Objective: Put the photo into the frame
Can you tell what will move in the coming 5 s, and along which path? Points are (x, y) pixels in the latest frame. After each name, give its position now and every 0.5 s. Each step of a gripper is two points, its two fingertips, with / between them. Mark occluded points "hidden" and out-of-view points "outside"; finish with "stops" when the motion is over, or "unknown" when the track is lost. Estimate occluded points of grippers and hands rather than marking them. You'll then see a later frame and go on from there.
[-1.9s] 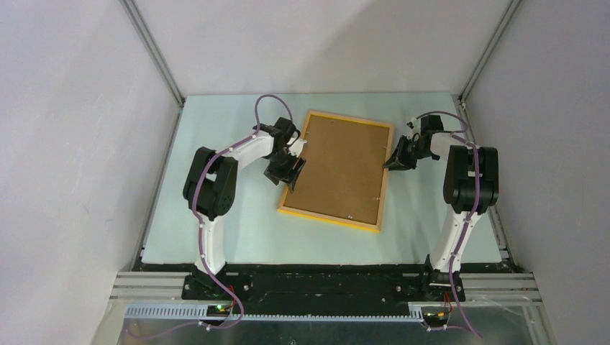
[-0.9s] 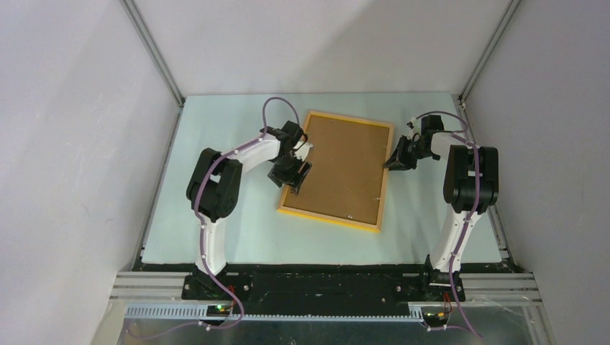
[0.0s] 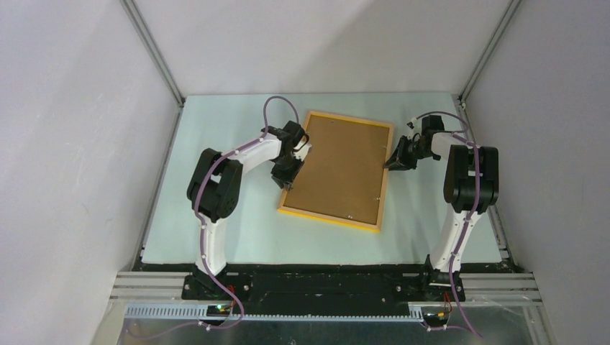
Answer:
yellow picture frame: (340, 169) (340, 169) (340, 169) (340, 169) (341, 171) (342, 172) (342, 173) (345, 176) (347, 176) (349, 177) (346, 187)
robot's left gripper: (285, 188)/(288, 190) (281, 186)/(292, 191) (282, 183)/(293, 189) (281, 182)/(296, 190) (272, 173)/(290, 180) (261, 164)/(280, 168) (258, 164)/(277, 167) (257, 164)/(275, 167) (255, 164)/(274, 167) (254, 163)/(273, 167) (252, 159)/(271, 162)
robot's right gripper: (386, 167)/(387, 168) (386, 167)/(387, 168) (386, 167)/(387, 168) (386, 168)/(388, 168) (388, 169)/(389, 169) (383, 163)/(391, 164) (386, 167)/(389, 167) (385, 157)/(386, 157) (379, 146)/(380, 145) (378, 144)/(378, 143) (364, 149)/(365, 148)

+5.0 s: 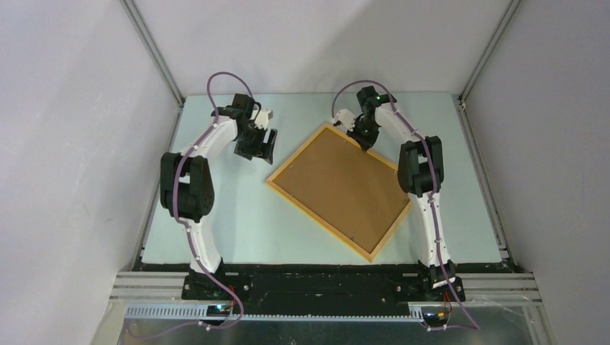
yellow picture frame: (346, 187) (343, 194) (341, 197) (341, 197) (341, 197) (341, 197) (341, 197) (341, 197) (341, 197) (337, 195) (331, 192)
robot's left gripper: (252, 159)/(271, 162) (260, 173)/(279, 178) (269, 186)/(285, 194) (272, 185)/(283, 191) (275, 187)/(280, 189) (275, 186)/(279, 189) (268, 180)/(283, 191) (277, 165)/(294, 172) (282, 168)/(293, 171) (286, 168)/(288, 168) (279, 168)/(279, 168)
robot's right gripper: (365, 149)/(365, 148) (353, 154)/(354, 153) (349, 156)/(349, 155) (348, 156)/(348, 155) (348, 156)/(348, 155) (348, 156)/(348, 155) (347, 157)/(348, 154) (349, 158)/(353, 152) (374, 168)/(381, 162) (397, 181)/(406, 178) (408, 188)/(418, 188)

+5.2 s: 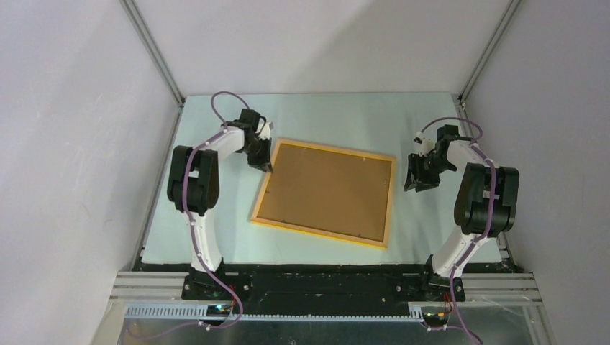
robot's right gripper: (405, 189)/(415, 190) (386, 179)/(396, 180) (381, 175)/(390, 176) (382, 176)/(390, 176) (386, 176)/(390, 176) (385, 176)/(390, 175) (385, 177)/(390, 174) (383, 176)/(390, 173) (383, 164)/(391, 162) (380, 175)/(388, 172) (373, 178)/(381, 174)

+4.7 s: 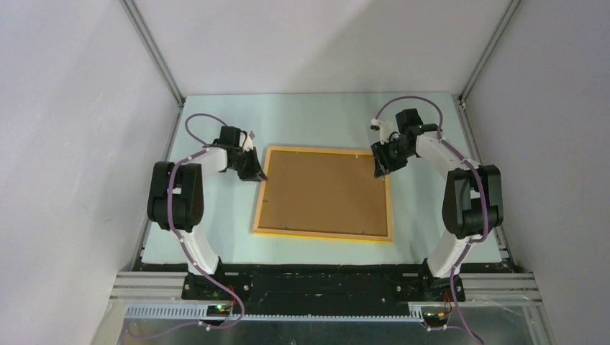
yellow picture frame: (325, 193) (325, 193) (316, 183) (313, 179) (313, 179) (313, 179) (313, 179) (313, 180) (312, 174) (312, 168) (314, 164)
robot's left gripper: (265, 179)/(265, 179) (265, 179)/(265, 179) (255, 177)/(255, 177) (251, 177)/(251, 177) (242, 179)/(256, 169) (234, 172)/(251, 165) (231, 170)/(250, 164) (229, 167)/(250, 167) (245, 161)/(266, 180) (276, 177)/(287, 205) (281, 180)/(290, 207)
robot's right gripper: (376, 176)/(384, 172) (372, 177)/(380, 172) (357, 183)/(364, 177) (341, 204)/(346, 194) (344, 214)/(346, 202) (346, 219)/(348, 207) (346, 216)/(347, 210) (346, 216)/(347, 212) (343, 210)/(344, 206) (341, 192)/(342, 189) (340, 187)/(341, 185)

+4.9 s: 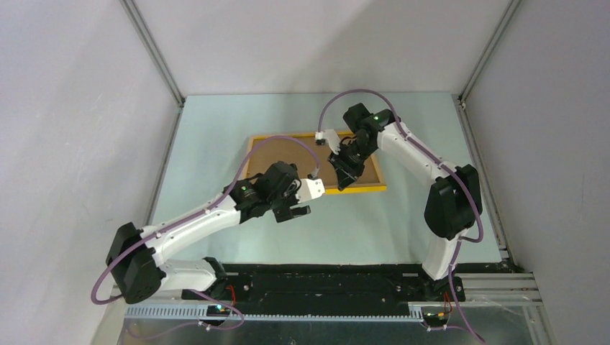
yellow picture frame: (314, 164) (314, 161) (314, 160) (314, 158) (305, 159) (303, 160) stops
robot's left gripper: (281, 180)/(290, 208) (285, 178)/(291, 193) (288, 179)/(291, 187) (288, 177)/(290, 185) (286, 169)/(289, 176) (283, 170)/(285, 176) (280, 176)/(282, 182) stops
robot's right gripper: (340, 188)/(341, 185) (340, 185)/(342, 183) (341, 181)/(343, 178) (350, 168)/(358, 154) (352, 186)/(361, 164) (348, 177)/(356, 152) (347, 176)/(354, 150) (344, 179)/(349, 154) (342, 174)/(345, 158) (341, 174)/(344, 160) (341, 175)/(341, 165)

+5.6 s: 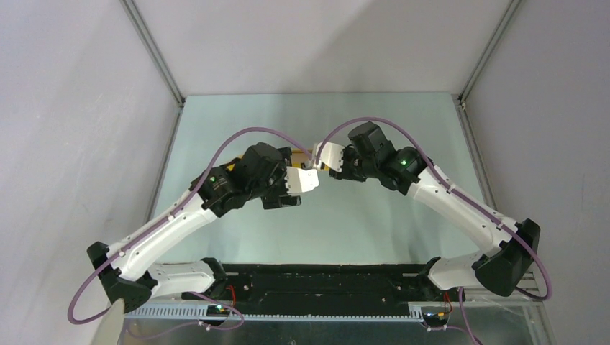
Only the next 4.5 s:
yellow picture frame: (301, 160) (322, 153) (329, 142) (344, 135) (368, 132) (355, 150) (342, 167) (335, 175) (336, 179) (336, 180)
robot's left gripper: (276, 160)/(283, 191) (246, 129)/(267, 156) (245, 137)/(267, 163) (248, 139)/(270, 165) (259, 142)/(279, 167) (262, 143)/(281, 167) (265, 147)/(283, 170) (268, 150)/(285, 173) stops
robot's right gripper: (344, 170)/(345, 162) (348, 158)/(350, 151) (358, 141)/(360, 135) (372, 129)/(375, 125) (403, 120)/(406, 119) (405, 139)/(407, 139) (384, 160)/(386, 160) (380, 166)/(382, 166) (384, 168)/(390, 168) (391, 164)/(404, 161)

